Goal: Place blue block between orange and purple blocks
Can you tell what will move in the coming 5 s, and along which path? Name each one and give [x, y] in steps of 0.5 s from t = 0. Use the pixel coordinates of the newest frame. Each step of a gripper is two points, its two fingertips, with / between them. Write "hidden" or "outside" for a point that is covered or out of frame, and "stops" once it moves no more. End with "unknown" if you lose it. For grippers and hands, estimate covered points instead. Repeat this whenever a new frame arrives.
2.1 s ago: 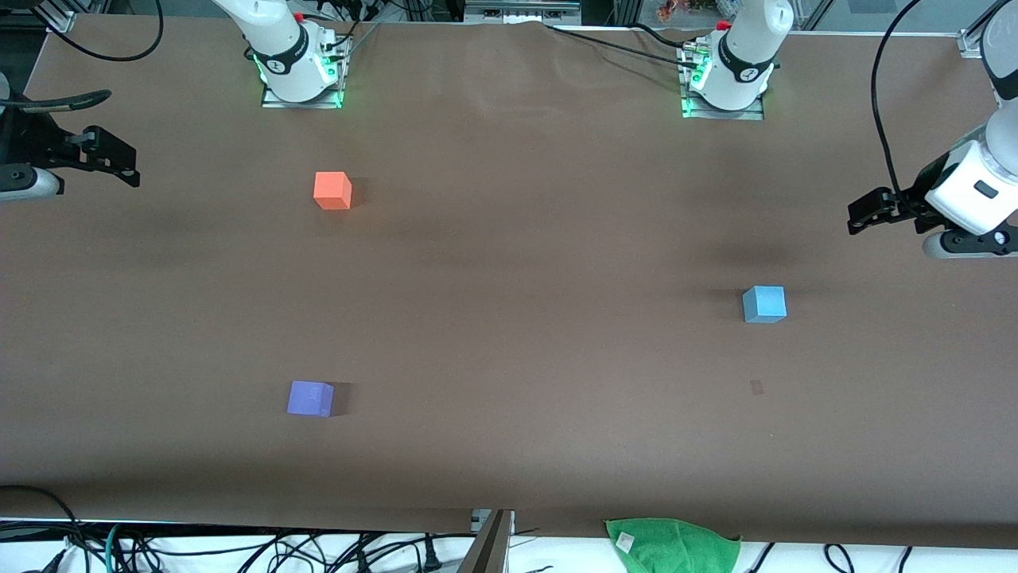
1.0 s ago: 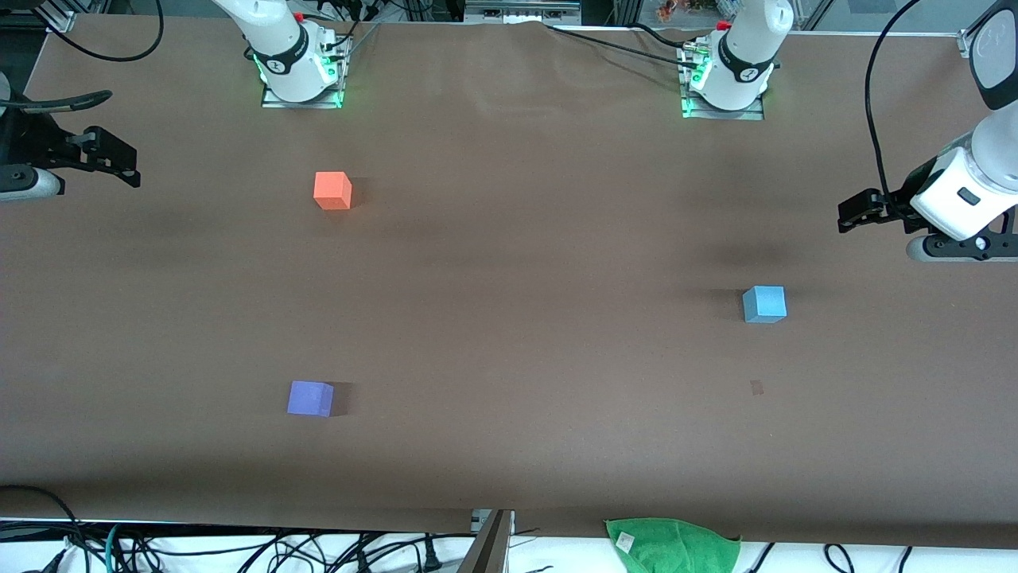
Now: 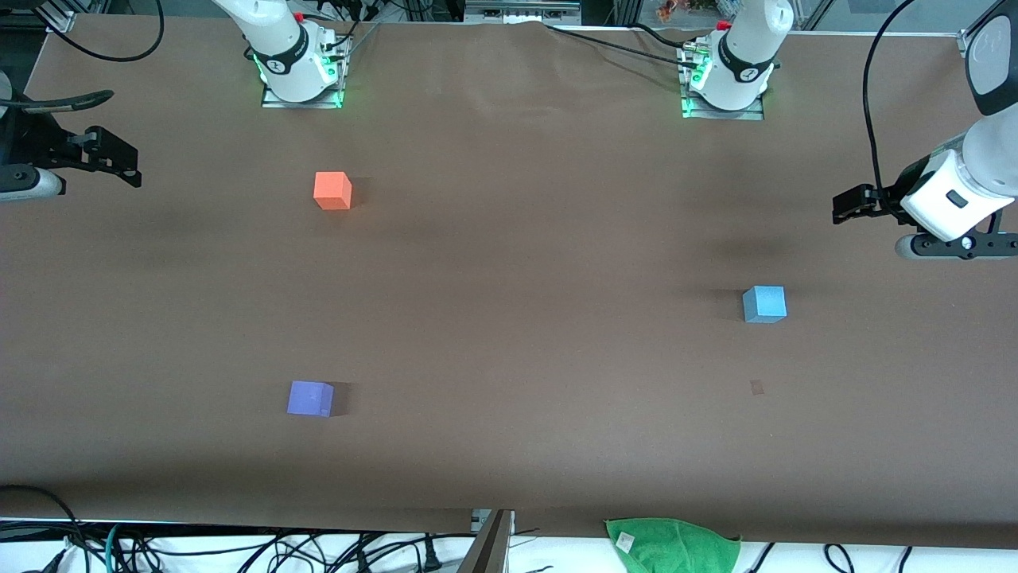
blue block: [765, 304] [765, 304] [765, 304] [765, 304] [765, 304] [765, 304] [765, 304] [761, 309] [702, 288] hidden hidden
robot's left gripper: [837, 217]/[897, 217] [829, 221]/[887, 221] [824, 224]/[882, 225] [808, 238]/[865, 240] [796, 294]/[852, 298] [762, 304]/[809, 308] [747, 301]/[789, 303] [746, 309]/[771, 311] [693, 288]/[722, 289] [540, 244]/[568, 245] [488, 263]/[513, 264]

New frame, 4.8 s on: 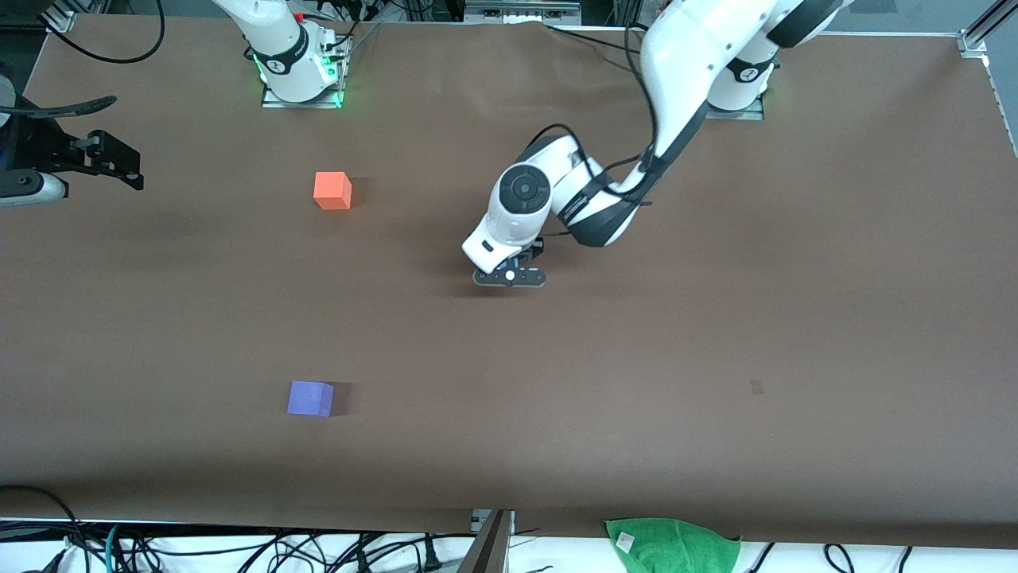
robot's left gripper: [488, 255]/[514, 256] [483, 271]/[516, 271] [491, 255]/[537, 254] [645, 277]/[698, 260] [758, 296]/[815, 292] [819, 253]/[882, 264] [853, 198]/[916, 211] [866, 206]/[929, 212] [880, 202]/[943, 206] stops
robot's right gripper: [69, 191]/[138, 184] [76, 202]/[144, 195] [122, 242]/[184, 232] [209, 277]/[266, 271] [365, 289]/[415, 294] [453, 282]/[499, 288] [470, 285]/[513, 289] [477, 278]/[519, 281] [476, 278]/[517, 281] [484, 280]/[508, 282] [442, 286]/[469, 289]

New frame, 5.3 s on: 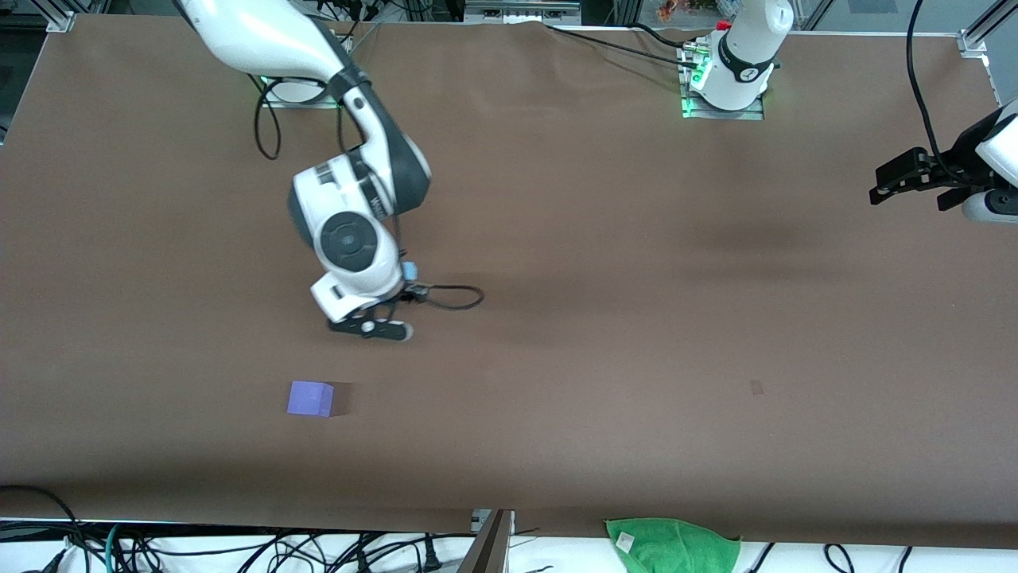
blue block: [399, 279] [333, 296] [320, 294] stops
robot's right gripper: [377, 295]/[405, 300] [313, 313]/[337, 316] [301, 310]/[324, 312] [304, 306]/[326, 308] [297, 306]/[331, 310] [248, 302]/[297, 302] [168, 271]/[228, 267] [128, 231]/[190, 225] [77, 194]/[144, 189] [82, 171]/[148, 165] [81, 174]/[148, 168]

